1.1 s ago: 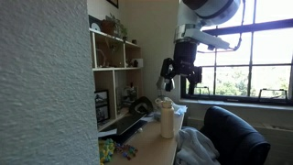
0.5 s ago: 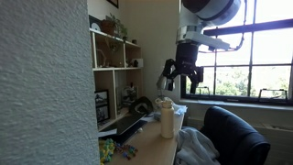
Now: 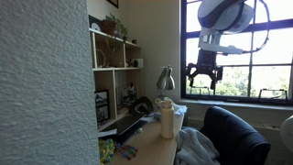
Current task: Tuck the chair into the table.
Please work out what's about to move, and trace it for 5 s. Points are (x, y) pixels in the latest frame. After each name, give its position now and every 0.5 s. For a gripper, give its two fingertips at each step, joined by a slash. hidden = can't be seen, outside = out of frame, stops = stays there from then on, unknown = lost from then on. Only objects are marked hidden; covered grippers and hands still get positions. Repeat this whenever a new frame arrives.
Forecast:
black office chair: (229, 141) (229, 141) (229, 141) (229, 141) (229, 141) (229, 141) (229, 141) (227, 141) (224, 140) (215, 140) (199, 141)
light grey garment: (195, 148) (195, 148) (195, 148) (195, 148) (195, 148) (195, 148) (195, 148) (194, 148) (193, 148) (188, 148) (180, 148)
gripper: (209, 89)/(191, 87) (231, 95)/(212, 92) (240, 108)/(222, 104) (250, 119)/(231, 115) (255, 123)/(236, 121) (254, 124)/(235, 122) (246, 132)/(228, 128) (246, 132)/(228, 127) (238, 130)/(222, 126) (228, 128)/(214, 125) (212, 130)/(199, 128)

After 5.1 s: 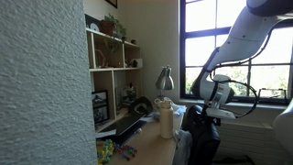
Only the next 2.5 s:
black office chair: (196, 141) (189, 141) stops
gripper: (210, 130)/(196, 128) (201, 131)/(188, 129) (201, 131)/(188, 129) (202, 131)/(189, 130) (204, 129)/(190, 129) (206, 114)/(192, 115)

